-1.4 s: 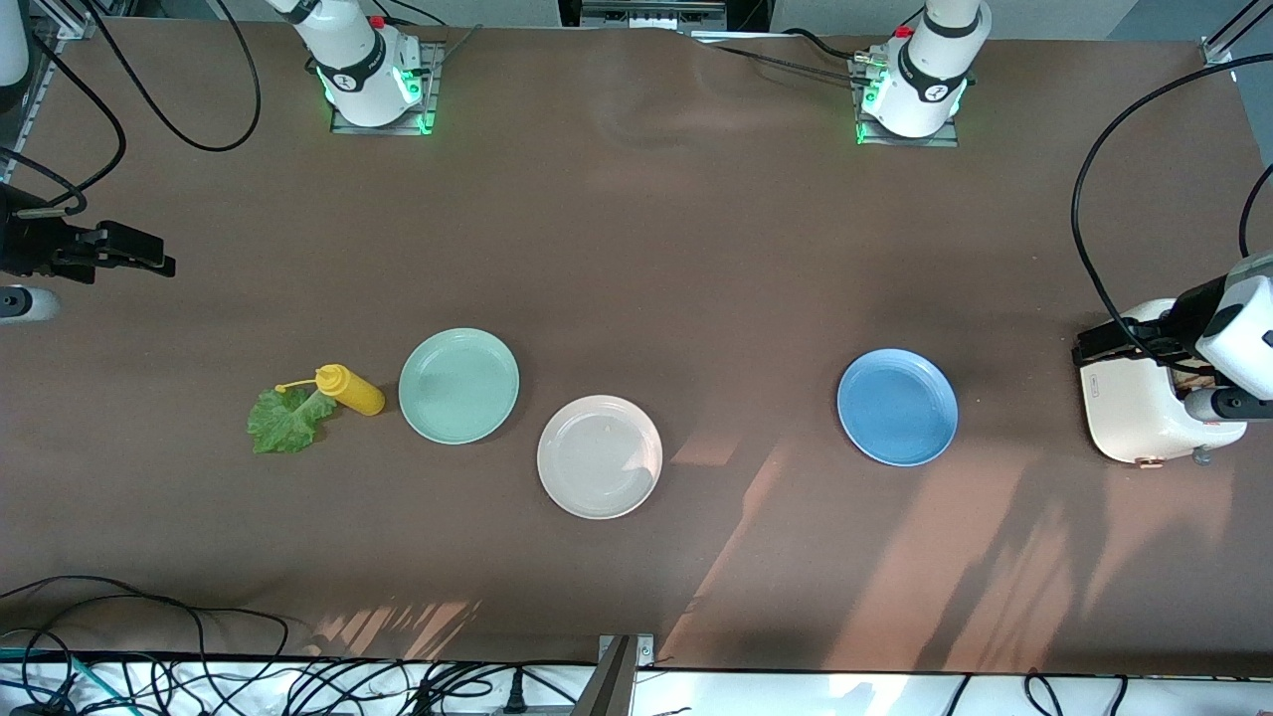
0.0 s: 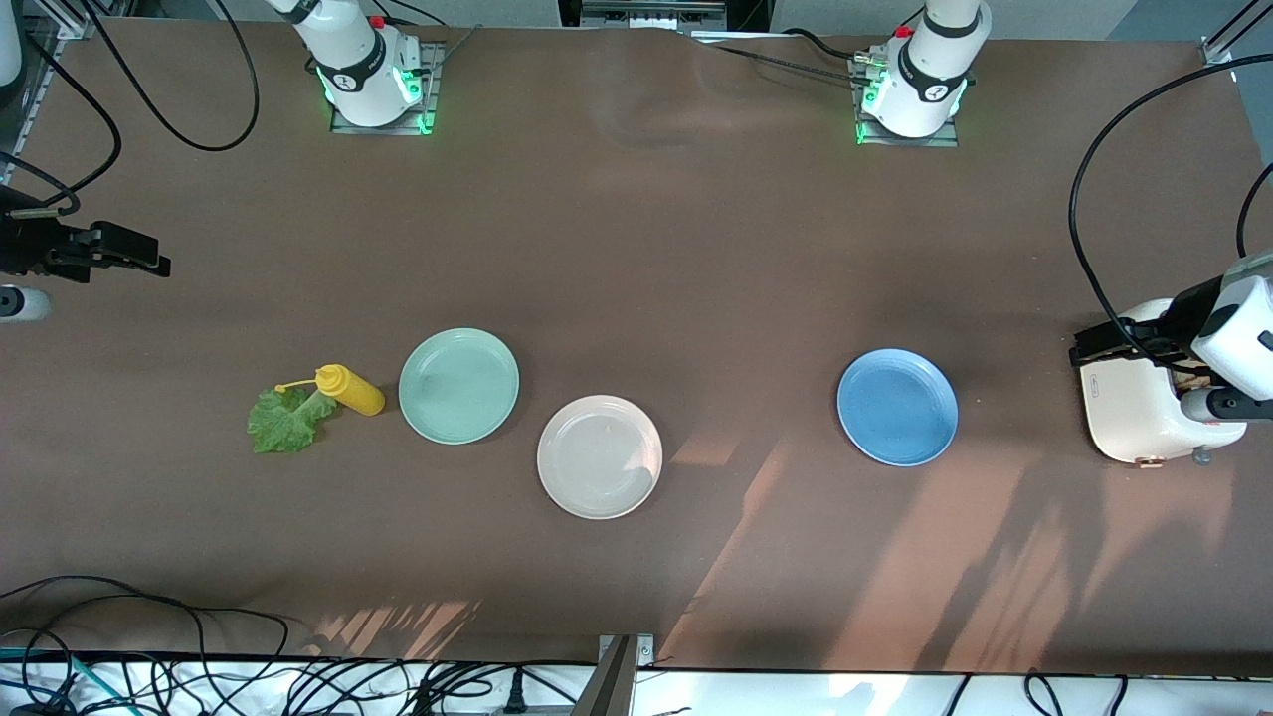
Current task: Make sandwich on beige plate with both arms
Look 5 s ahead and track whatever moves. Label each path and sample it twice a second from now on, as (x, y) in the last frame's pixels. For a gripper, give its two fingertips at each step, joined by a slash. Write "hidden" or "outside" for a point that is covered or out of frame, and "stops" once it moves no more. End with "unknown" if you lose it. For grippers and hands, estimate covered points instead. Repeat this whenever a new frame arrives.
robot's left gripper: (1074, 358)/(1150, 357) (1073, 358)/(1149, 358) (1072, 358)/(1148, 358) (1072, 358)/(1147, 358) (1110, 360)/(1184, 357) (1189, 354)/(1263, 355) (1184, 353)/(1252, 356) (1183, 356)/(1252, 361) (1177, 356)/(1245, 360) (1168, 353)/(1234, 358) (1172, 346)/(1231, 350)

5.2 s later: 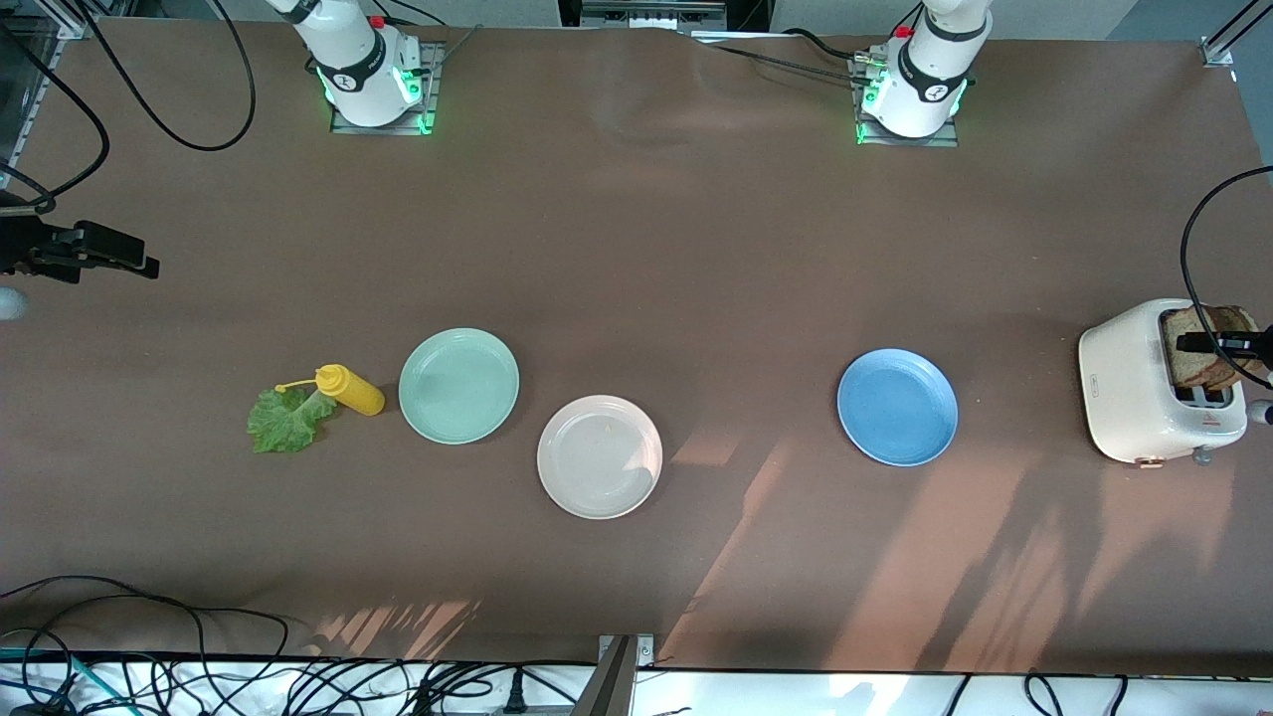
bread slice: (1189, 350) (1191, 348) (1200, 350) (1158, 350) (1003, 362) (826, 395) (693, 436) (600, 449) (582, 440) stops
robot's left gripper: (1182, 342)/(1232, 346) (1197, 345)/(1205, 346) (1211, 349)/(1220, 350) (1209, 332)/(1216, 333) (1023, 342)/(1029, 341) (814, 398)/(819, 395) (662, 441)/(665, 438) (607, 434)/(611, 431) (589, 425)/(592, 423) stops

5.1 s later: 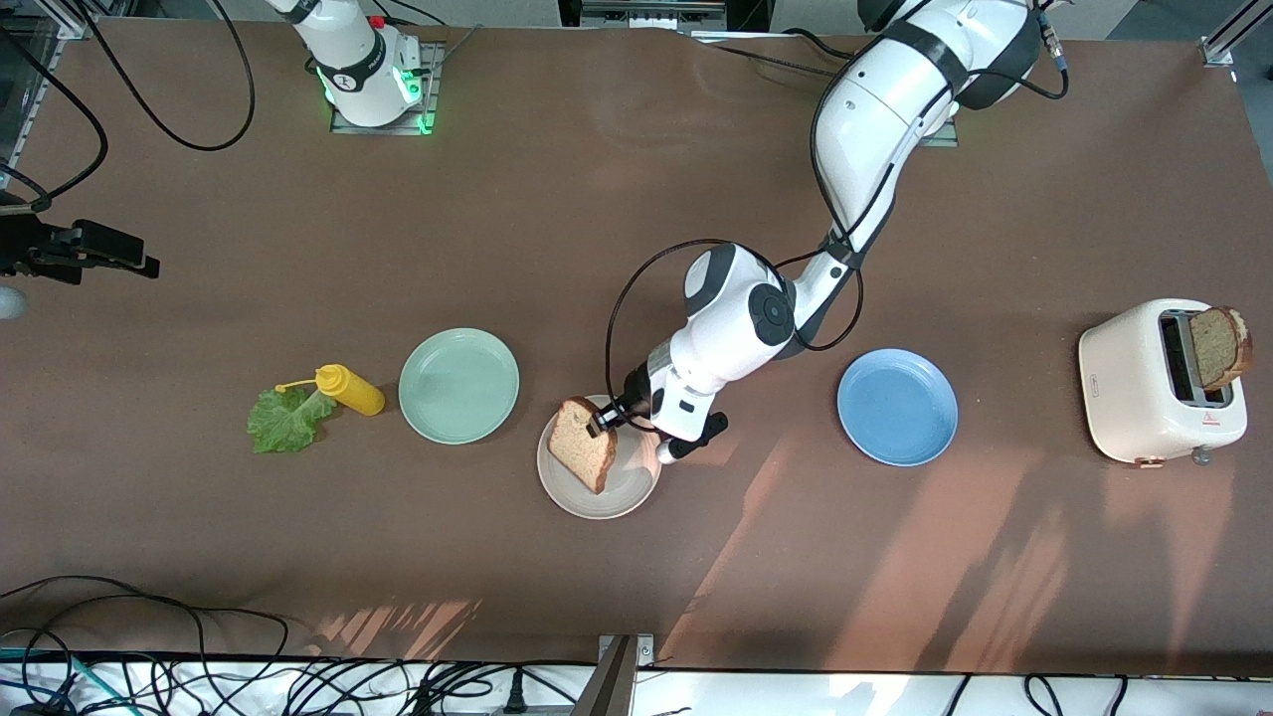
robot's left gripper: (589, 430)/(596, 426) (599, 450)/(627, 433) (637, 439)/(670, 416) (682, 461)/(720, 434) (828, 512)/(870, 479) (972, 536)/(1016, 507) (1094, 490)/(1158, 479) (1116, 403)/(1194, 401) (1107, 379)/(1186, 378) (1109, 378)/(1188, 377) (1122, 377)/(1201, 374)
robot's right gripper: (82, 276)/(153, 271) (82, 276)/(153, 271) (82, 276)/(153, 271) (81, 276)/(152, 271) (77, 281)/(148, 277) (104, 312)/(171, 309) (129, 340)/(193, 338) (145, 372)/(209, 370) (192, 394)/(249, 388) (229, 415)/(282, 408) (247, 425)/(300, 417)

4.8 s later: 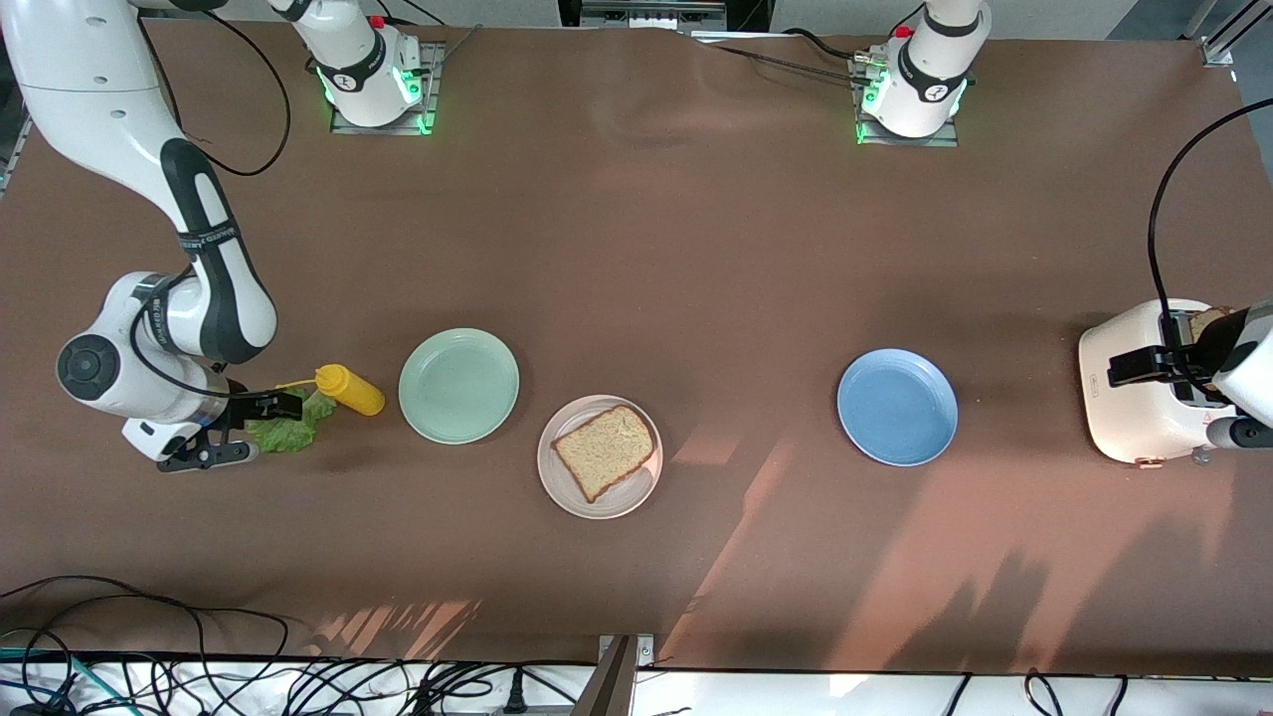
green lettuce leaf: (288, 418) (286, 418) (276, 414) (262, 404) (243, 385) (212, 344) (257, 341) (373, 365) (488, 386) (559, 414) (598, 431)
robot's left gripper: (1113, 378)/(1192, 376) (1124, 376)/(1204, 373) (1116, 376)/(1194, 373) (1094, 376)/(1169, 372) stops
robot's right gripper: (241, 423)/(294, 415) (246, 425)/(298, 417) (260, 424)/(279, 419) (262, 419)/(265, 418) (221, 388)/(224, 387) (192, 347)/(195, 346) (228, 341)/(231, 340) (346, 368)/(348, 368) (471, 386)/(474, 387) (541, 412)/(544, 412) (579, 428)/(581, 429)

